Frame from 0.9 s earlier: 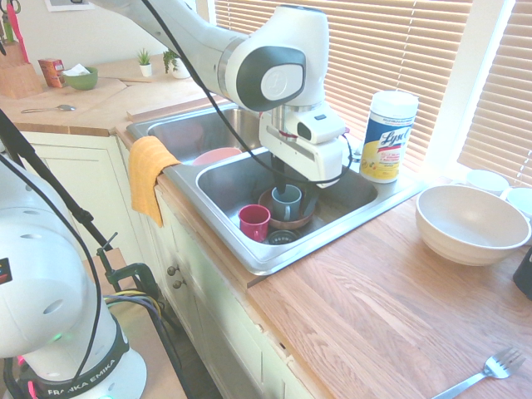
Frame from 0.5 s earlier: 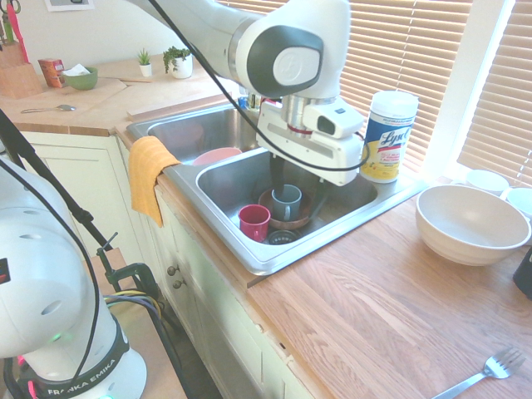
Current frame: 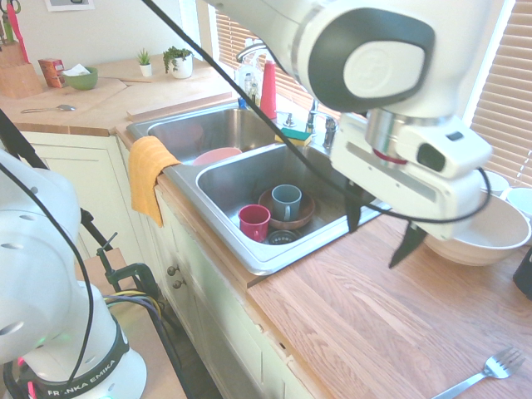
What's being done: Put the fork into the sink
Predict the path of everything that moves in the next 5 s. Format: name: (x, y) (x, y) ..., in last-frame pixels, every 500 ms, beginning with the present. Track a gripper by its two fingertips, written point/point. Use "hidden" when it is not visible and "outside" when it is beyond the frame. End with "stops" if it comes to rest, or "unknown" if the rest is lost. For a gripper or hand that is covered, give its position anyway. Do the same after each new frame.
silver fork: (480, 376) (480, 376) (480, 376) (480, 376) (477, 376) (472, 376) (456, 313) (411, 206) (343, 200) (294, 209) (293, 224)
robot gripper with black fingers: (352, 233)/(390, 268) (411, 307)/(454, 360) (435, 339)/(483, 394) (447, 354)/(483, 396) (459, 362)/(482, 391) (473, 367)/(484, 383) (466, 308)/(471, 314) (419, 201)/(423, 205) (348, 197)/(351, 200) (298, 208)/(300, 211) (297, 228)/(300, 230)

